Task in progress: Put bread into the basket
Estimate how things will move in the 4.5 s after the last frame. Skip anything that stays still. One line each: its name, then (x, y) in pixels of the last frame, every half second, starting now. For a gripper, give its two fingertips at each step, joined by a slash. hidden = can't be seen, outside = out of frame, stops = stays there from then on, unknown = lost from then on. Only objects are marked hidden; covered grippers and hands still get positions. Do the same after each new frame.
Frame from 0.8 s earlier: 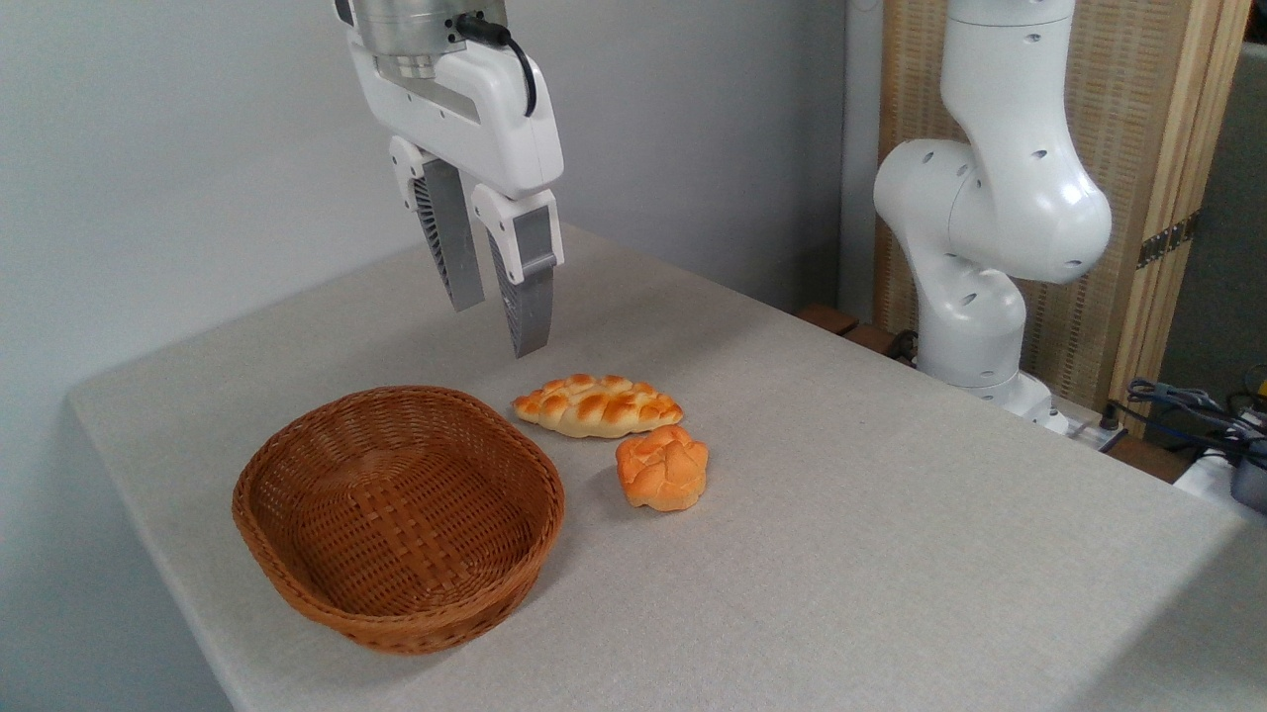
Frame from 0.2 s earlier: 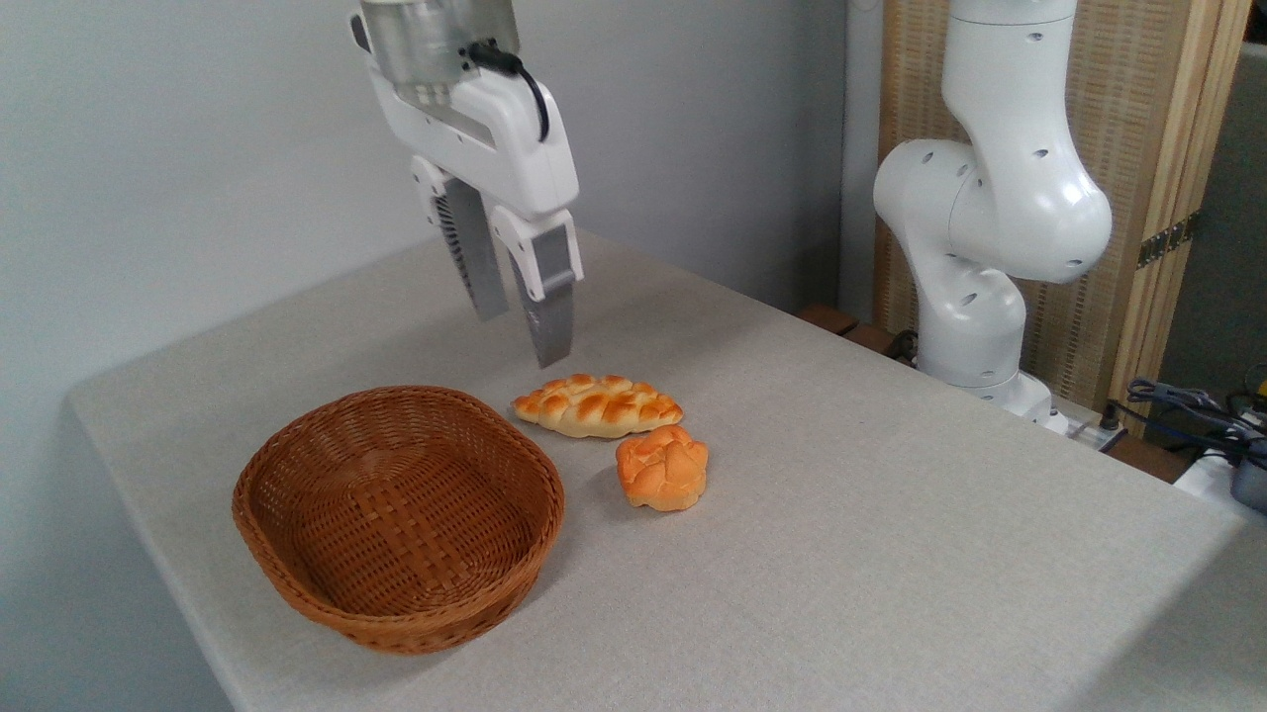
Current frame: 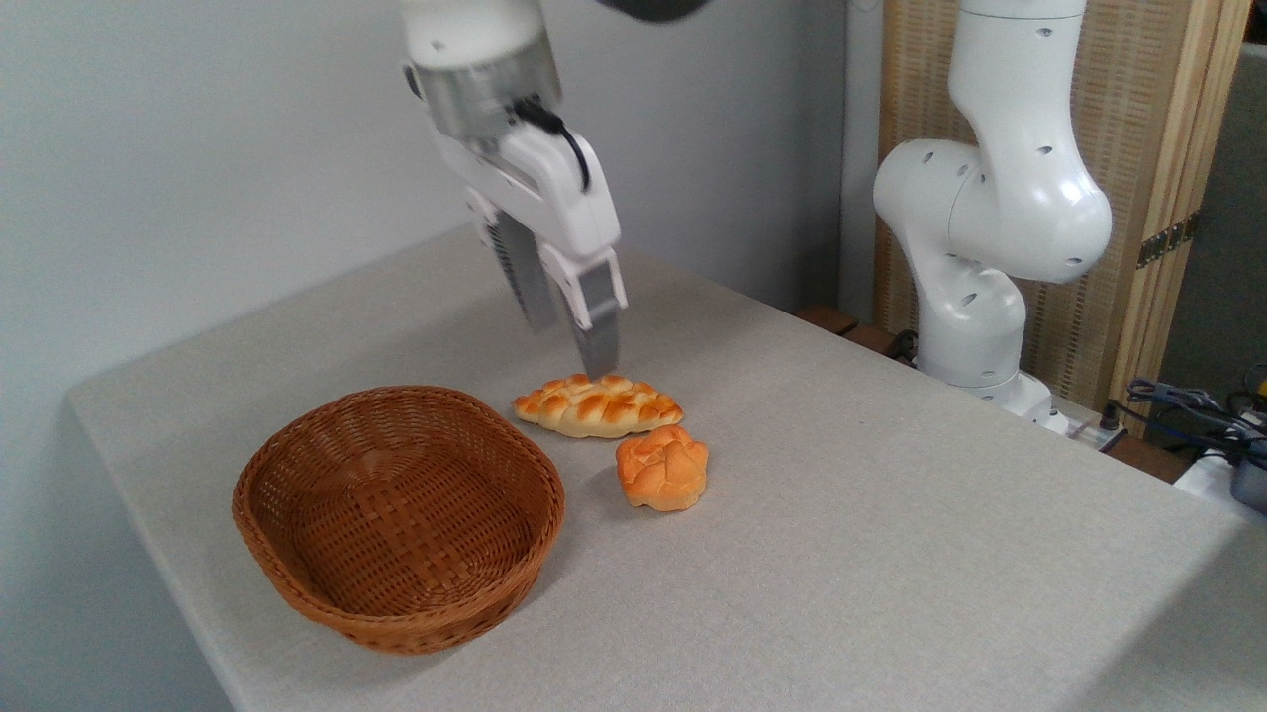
round orange bread roll: (661, 469) (661, 469) (660, 469) (626, 438) (547, 420) (473, 490) (440, 526) (436, 538) (432, 548) (432, 548)
robot gripper: (542, 328)/(602, 376) (602, 399)/(654, 446) (643, 447)/(681, 485) (616, 424)/(639, 447) (537, 404)/(557, 427) (469, 476)/(484, 502) (446, 471)/(470, 505) (453, 416)/(494, 461) (463, 367)/(518, 419) (480, 341)/(542, 390)

